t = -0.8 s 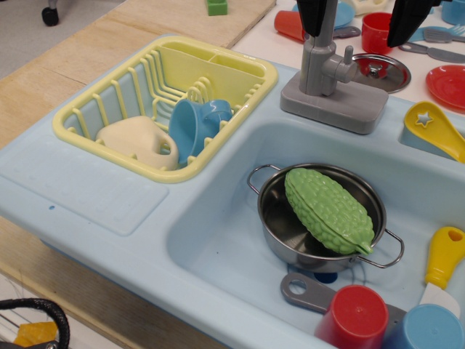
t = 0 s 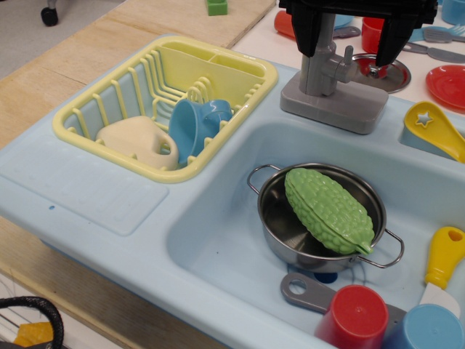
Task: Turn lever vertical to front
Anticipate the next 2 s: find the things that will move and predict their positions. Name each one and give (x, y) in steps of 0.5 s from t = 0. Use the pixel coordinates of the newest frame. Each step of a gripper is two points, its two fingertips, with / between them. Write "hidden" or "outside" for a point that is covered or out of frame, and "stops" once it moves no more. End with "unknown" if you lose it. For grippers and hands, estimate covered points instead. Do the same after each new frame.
black robot gripper: (308, 56)/(381, 65) (317, 66)/(387, 76) (334, 60)/(369, 65) (340, 58)/(355, 61) (331, 80)/(344, 82)

